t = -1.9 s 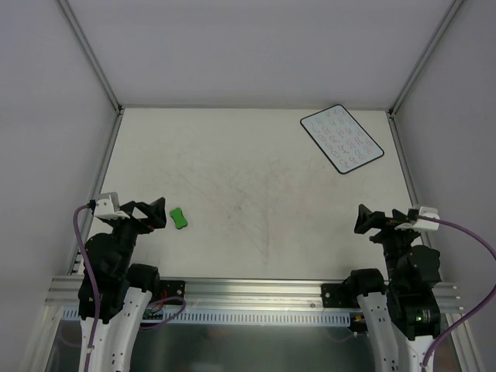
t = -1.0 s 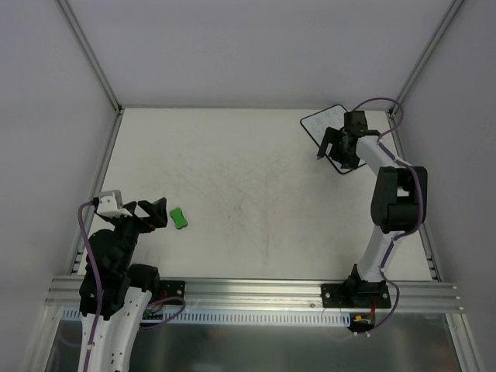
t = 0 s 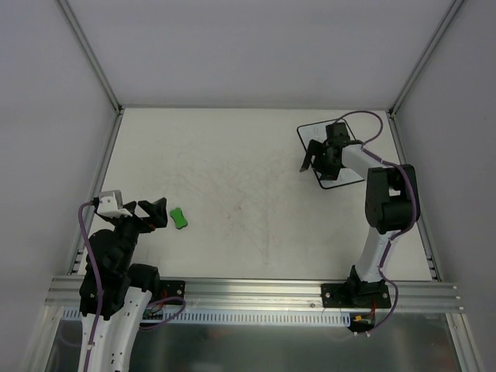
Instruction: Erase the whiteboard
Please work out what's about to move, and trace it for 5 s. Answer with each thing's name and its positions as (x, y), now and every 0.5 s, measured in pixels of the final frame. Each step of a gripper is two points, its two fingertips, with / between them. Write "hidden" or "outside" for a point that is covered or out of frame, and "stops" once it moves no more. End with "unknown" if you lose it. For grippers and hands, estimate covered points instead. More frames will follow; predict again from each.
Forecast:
black-framed whiteboard: (331, 153) (291, 208) (263, 234) stops
green bone-shaped eraser: (179, 218) (179, 218) (179, 218) (179, 218) (179, 218) (179, 218) (179, 218) (179, 218) (179, 218) (181, 218) (209, 204)
robot's left gripper: (135, 201)/(163, 197) (136, 201)/(164, 198) (137, 201)/(165, 198) (139, 201)/(167, 198) (150, 204)/(176, 197) (160, 213)/(184, 201) (169, 218)/(189, 207) (172, 219)/(183, 213) (173, 220)/(183, 215) (179, 217)/(183, 215) (208, 203)/(212, 202)
robot's right gripper: (301, 171)/(319, 178) (231, 231)/(251, 228) (213, 280)/(233, 272) (222, 273)/(242, 262) (273, 217)/(298, 215) (294, 220)/(318, 222) (293, 217)/(317, 219) (291, 217)/(314, 218) (290, 217)/(314, 218) (290, 219)/(312, 220) (291, 224)/(299, 224)

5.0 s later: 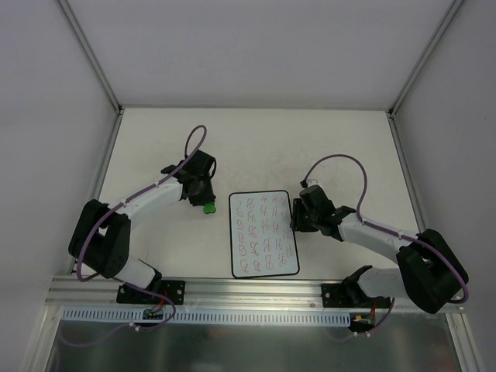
black-framed whiteboard: (263, 234) (263, 234) (263, 234) (261, 234) (260, 234) (260, 234) (253, 234) (247, 235) stops
green bone-shaped eraser: (208, 204) (225, 197) (229, 199) (231, 202) (238, 202) (256, 205) (243, 205) (230, 205) stops
robot's left gripper: (208, 203)/(212, 202) (225, 196)/(229, 196) (230, 198)/(234, 198) (230, 203)/(235, 202) (238, 203)/(242, 203) (256, 206)/(261, 207) (239, 206)/(243, 206) (227, 205)/(231, 206) stops
robot's right gripper: (291, 224)/(299, 224) (288, 214)/(293, 214) (290, 217)/(292, 217) (290, 218)/(290, 218) (290, 219)/(290, 219) (291, 220)/(291, 220) (289, 221)/(289, 221) (289, 222)/(289, 222) (284, 225)/(288, 225) (275, 230)/(280, 229) (276, 229)/(277, 229)

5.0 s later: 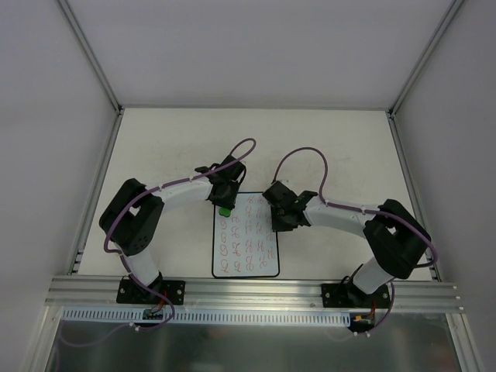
black-framed whiteboard: (246, 235) (250, 233) (257, 232) (257, 232) (255, 228) (253, 224) (252, 224) (252, 226) (253, 226) (253, 217) (253, 209)
green bone-shaped eraser: (226, 206) (226, 211) (228, 214) (239, 233) (226, 225) (239, 210) (246, 215) (230, 226) (243, 226) (236, 216) (228, 209)
robot's left gripper: (227, 206)/(231, 208) (226, 210)/(230, 211) (229, 213)/(232, 215) (239, 232)/(243, 234) (226, 224)/(230, 225) (238, 210)/(242, 211) (249, 212)/(253, 214) (225, 226)/(229, 226) (247, 227)/(251, 227) (249, 199)/(253, 198) (226, 209)/(230, 209)
robot's right gripper: (275, 229)/(278, 229) (284, 221)/(284, 221) (286, 219)/(286, 219) (286, 219)/(286, 219) (285, 219)/(285, 219) (285, 219)/(285, 219) (284, 219)/(284, 219) (282, 218)/(282, 218) (283, 218)/(283, 218) (283, 217)/(284, 217) (288, 223)/(293, 224)

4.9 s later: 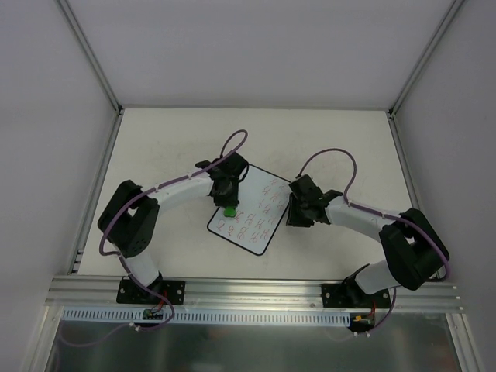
green bone-shaped eraser: (230, 207) (225, 210) (221, 211) (224, 210) (229, 211) (222, 219) (217, 225) (236, 221) (231, 227) (215, 232) (227, 236)
robot's left gripper: (230, 206)/(234, 206) (220, 213)/(225, 214) (219, 211)/(223, 212) (221, 210)/(225, 211) (241, 209)/(245, 210) (230, 214)/(234, 215) (214, 227)/(219, 227) (235, 222)/(239, 222) (237, 224)/(241, 224) (212, 232)/(217, 233) (222, 231)/(226, 231)
robot's right gripper: (287, 223)/(293, 223) (286, 221)/(291, 222) (285, 204)/(290, 205) (287, 205)/(287, 205) (287, 204)/(287, 204) (283, 205)/(283, 205) (279, 205)/(279, 205) stops

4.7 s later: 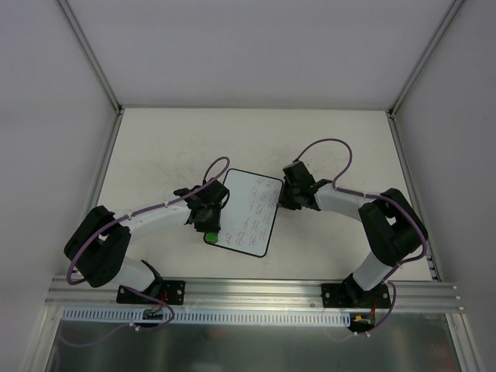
black-framed whiteboard: (245, 212) (248, 217) (250, 219) (248, 217) (248, 217) (248, 217) (248, 216) (251, 213) (255, 212) stops
green bone-shaped eraser: (212, 232) (235, 238) (247, 240) (244, 237) (244, 236) (243, 237) (243, 237) (250, 233) (261, 231) (260, 232) (258, 235)
robot's left gripper: (212, 231)/(217, 231) (236, 231)/(240, 233) (248, 240)/(252, 242) (235, 230)/(255, 238) (203, 212)/(229, 211) (190, 223)/(216, 220) (189, 223)/(215, 220) (188, 224)/(214, 221) (194, 219)/(219, 215) (210, 205)/(223, 202) (217, 202)/(223, 201)
robot's right gripper: (279, 204)/(279, 204) (280, 202)/(280, 202) (279, 202)/(279, 202) (281, 207)/(294, 210) (263, 223)/(284, 222) (239, 229)/(256, 230) (239, 233)/(251, 234) (250, 225)/(259, 224) (257, 226)/(266, 223) (258, 228)/(266, 225) (255, 230)/(264, 228)

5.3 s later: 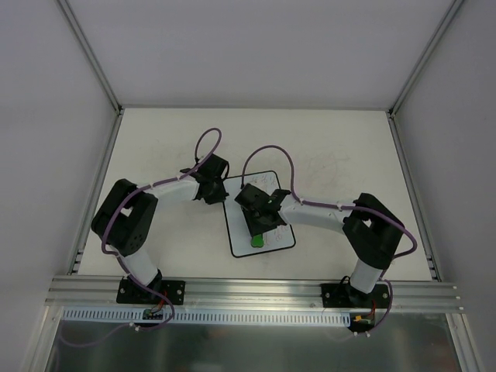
black-framed whiteboard: (258, 214) (267, 207) (264, 211) (263, 213) (263, 214) (264, 215) stops
green bone-shaped eraser: (257, 236) (287, 228) (261, 234) (263, 237) (261, 238) (255, 239) (258, 236) (264, 232) (265, 225) (288, 213) (285, 224)
robot's left gripper: (224, 200)/(224, 200) (229, 199)/(229, 198) (230, 198)/(230, 198) (230, 198)/(230, 198) (230, 206)/(233, 205) (233, 206)/(234, 206) stops
robot's right gripper: (254, 232)/(262, 229) (285, 223)/(294, 223) (258, 229)/(267, 227) (260, 232)/(269, 231) (259, 233)/(268, 231) (248, 235)/(256, 233) (269, 229)/(278, 228) (292, 224)/(301, 225) (262, 220)/(271, 219) (287, 208)/(296, 209) (283, 219)/(292, 219)

